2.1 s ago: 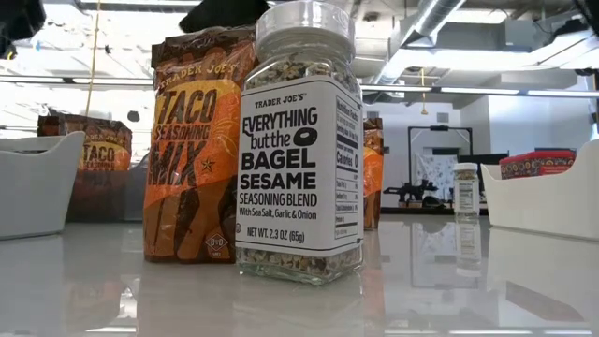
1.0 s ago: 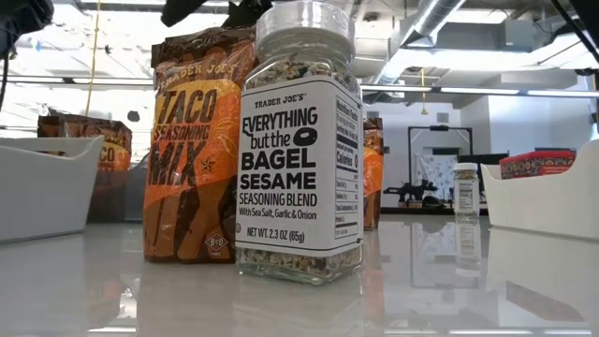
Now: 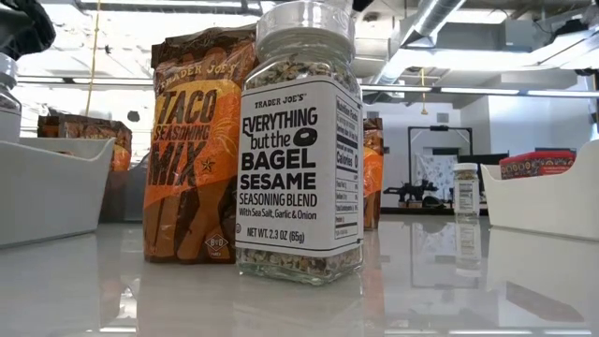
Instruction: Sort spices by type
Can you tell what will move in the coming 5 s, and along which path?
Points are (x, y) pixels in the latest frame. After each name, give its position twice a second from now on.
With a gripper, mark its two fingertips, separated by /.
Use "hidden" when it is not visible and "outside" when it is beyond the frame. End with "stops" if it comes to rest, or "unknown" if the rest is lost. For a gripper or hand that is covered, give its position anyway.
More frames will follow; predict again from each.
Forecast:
robot's left gripper: outside outside outside outside outside (9, 163)/outside (13, 143)/(17, 137) (8, 157)/(46, 154) outside/(26, 219) outside/(13, 233) outside/(21, 162)
robot's right gripper: outside/(358, 15) outside/(372, 10) (387, 7)/(395, 18) outside outside outside outside outside outside outside outside

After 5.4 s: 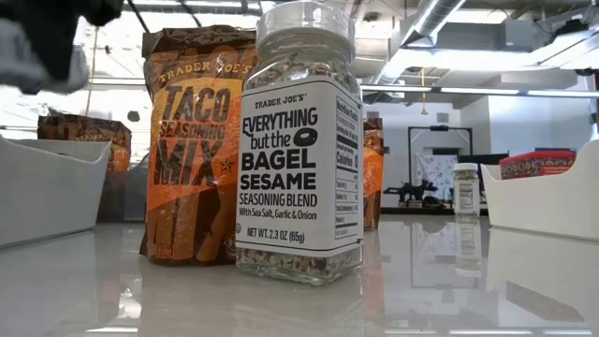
glass seasoning jar with white label: (36, 58) (120, 21) hidden hidden hidden hidden hidden hidden hidden hidden hidden
robot's left gripper: (44, 91)/(68, 83) (152, 26)/outside (215, 13)/outside (268, 11)/outside outside outside outside outside (275, 12)/outside (274, 19)/outside (280, 45)/(294, 1)
robot's right gripper: outside/(376, 2) (455, 47)/(460, 45) outside outside outside outside outside outside outside stops

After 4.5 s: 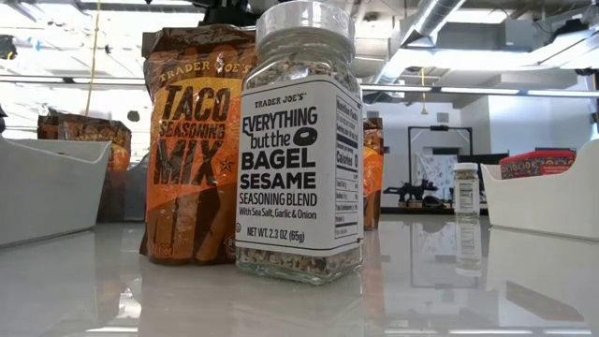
robot's left gripper: (274, 19)/outside (280, 45)/(294, 1) outside outside (204, 22)/outside outside outside outside outside outside outside
robot's right gripper: outside outside (266, 1)/outside (217, 20)/(234, 48) outside/(326, 6) outside outside outside outside outside outside

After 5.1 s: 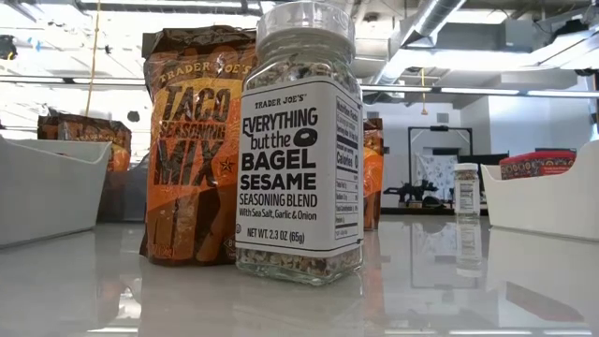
robot's right gripper: outside outside/(400, 30) outside outside outside outside outside outside outside outside outside

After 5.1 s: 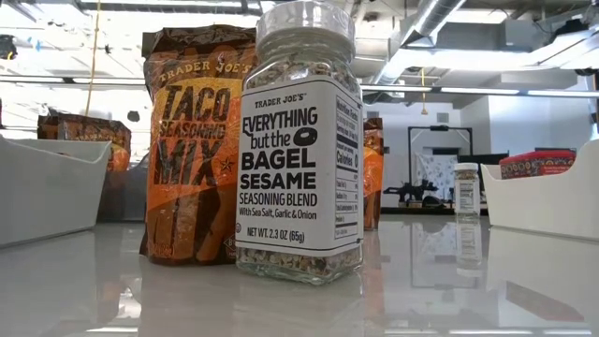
robot's right gripper: outside outside outside outside outside outside outside outside outside outside/(336, 26) outside/(359, 43)

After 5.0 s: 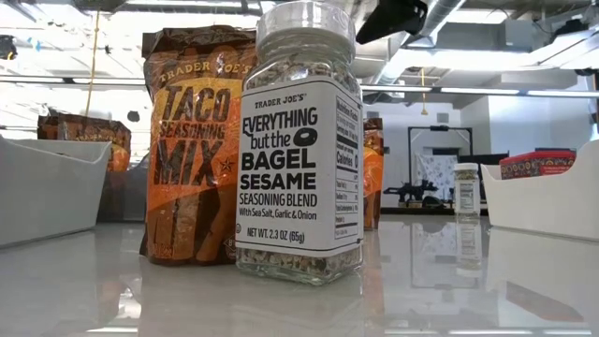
glass seasoning jar with white label: (96, 3) (16, 77) hidden hidden hidden (4, 120) (5, 122) (7, 125) (9, 128) stops
robot's left gripper: outside (4, 78)/(51, 66) outside/(33, 132) outside/(26, 169) outside/(29, 169) outside/(43, 170) outside/(51, 171) outside/(55, 158) outside/(57, 92) (22, 71)/(54, 63) (61, 74)/(78, 61)
robot's right gripper: outside/(359, 43) outside/(358, 44) (350, 9)/(355, 50) (347, 15)/(353, 53) (345, 16)/(351, 54) (345, 18)/(352, 54) (347, 19)/(353, 55) (347, 19)/(353, 56) (346, 18)/(353, 55) (342, 33)/(358, 60) (349, 61)/(371, 82)

